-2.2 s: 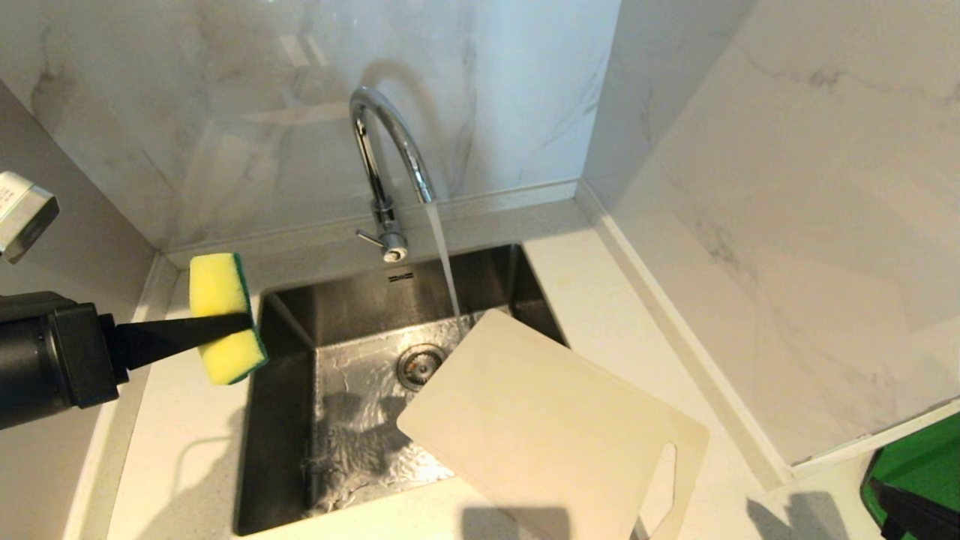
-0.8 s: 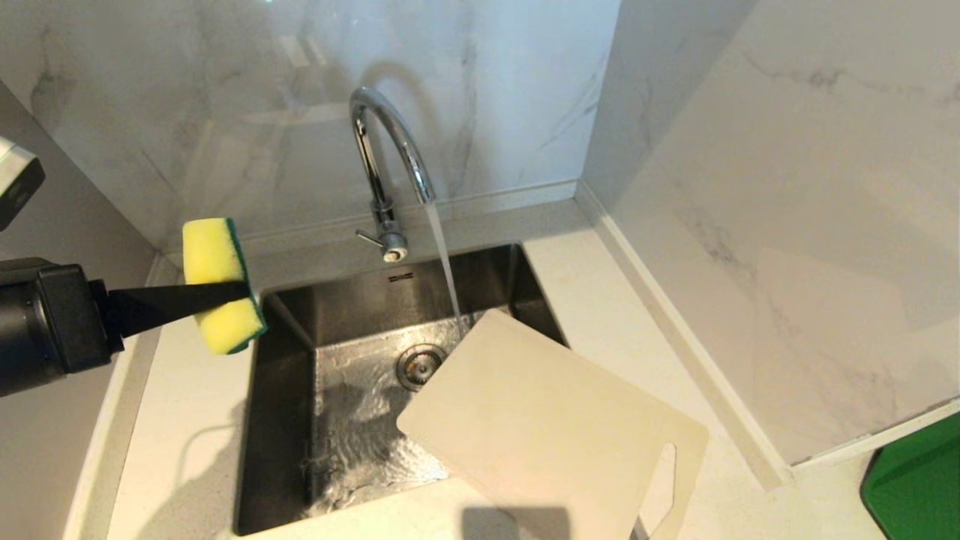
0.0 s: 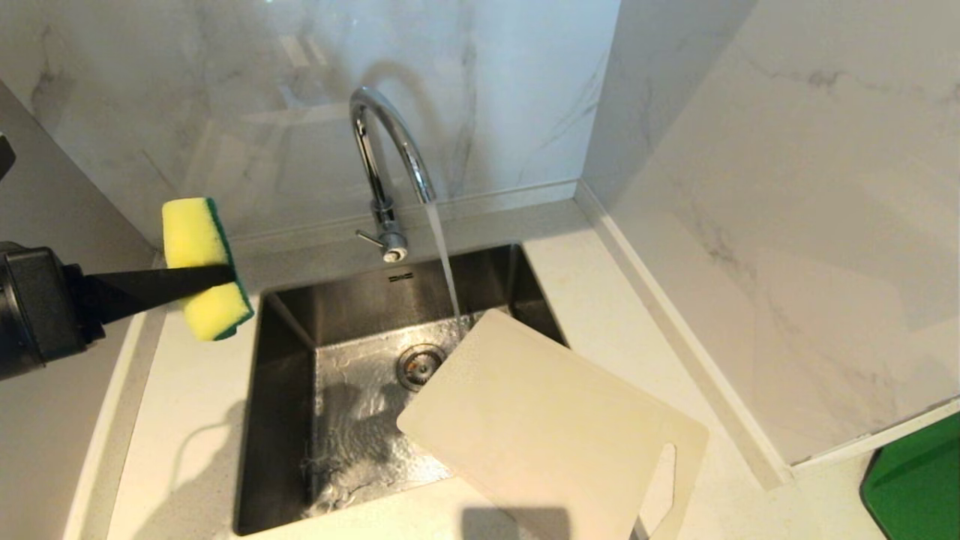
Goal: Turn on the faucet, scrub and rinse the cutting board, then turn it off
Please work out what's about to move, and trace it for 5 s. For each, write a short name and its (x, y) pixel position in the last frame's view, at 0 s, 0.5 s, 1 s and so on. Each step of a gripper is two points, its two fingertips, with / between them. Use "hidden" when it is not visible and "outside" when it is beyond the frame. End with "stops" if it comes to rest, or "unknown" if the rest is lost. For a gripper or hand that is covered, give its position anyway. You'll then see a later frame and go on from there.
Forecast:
yellow and green sponge: (204, 268) (195, 262) (190, 258) (192, 265) (207, 290) (222, 321) (218, 357) (213, 392) (202, 401) (191, 403) (194, 396)
robot's left gripper: (240, 284)/(241, 284) (231, 280)/(232, 280) (230, 271)/(230, 270) (229, 277)/(229, 277) (241, 301)/(242, 301) (255, 338)/(256, 338) (238, 393)/(239, 393) (230, 404)/(232, 404) (209, 412)/(211, 411) (195, 413)/(197, 413) (179, 408)/(210, 403)

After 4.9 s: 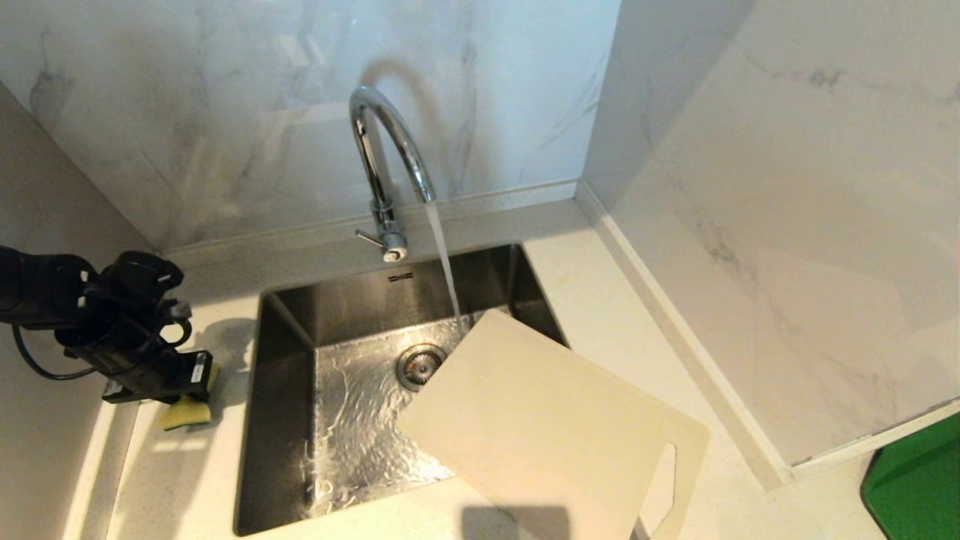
robot's left gripper: (185, 408)/(205, 405) (167, 404)/(218, 396) (187, 376)/(214, 374) (222, 338)/(223, 338) (265, 313)/(266, 313) (316, 307)/(317, 308) (342, 287)/(343, 287) (348, 263)/(349, 263) (354, 246)/(355, 246) (355, 244)/(356, 244) (350, 257)/(351, 257)

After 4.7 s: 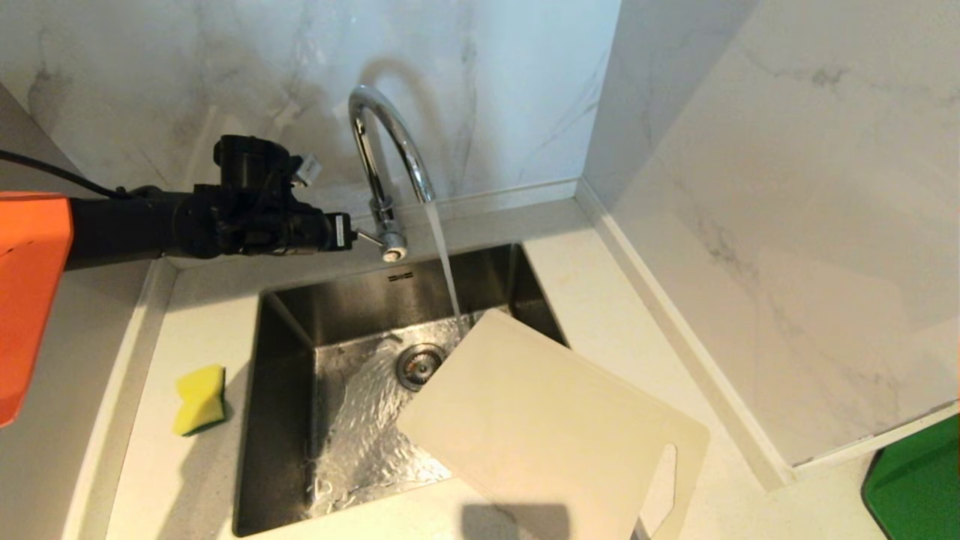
robot's left gripper: (352, 244)/(353, 244) (352, 257)/(353, 257) (363, 248)/(364, 248) (363, 254)/(364, 254) (364, 247)/(365, 247) (364, 243)/(365, 243) (357, 228)/(358, 228) (345, 251)/(346, 251) (297, 299)/(298, 299) (244, 321)/(245, 321) (164, 389)/(166, 389)

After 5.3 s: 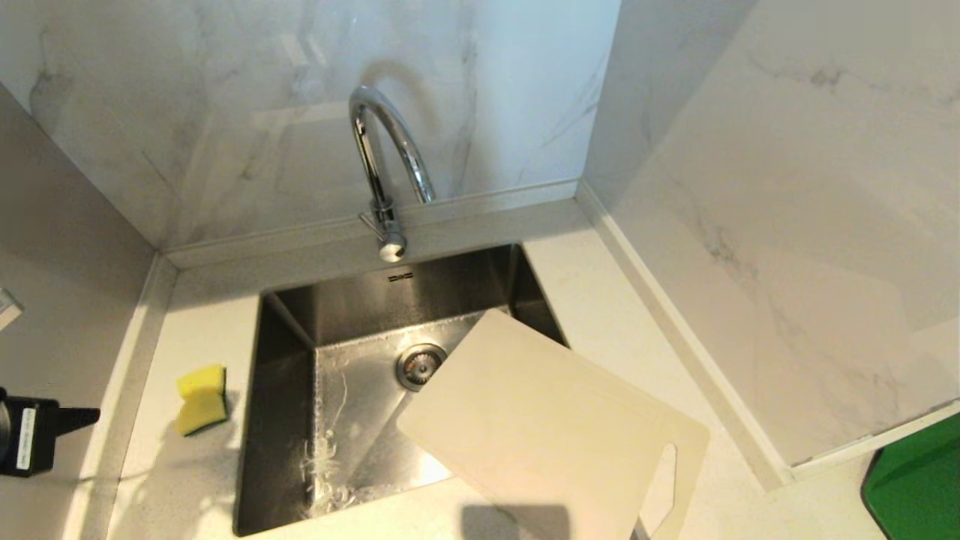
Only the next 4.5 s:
robot's left gripper: (104, 418)/(106, 418) (55, 493)/(57, 494) outside outside outside outside stops

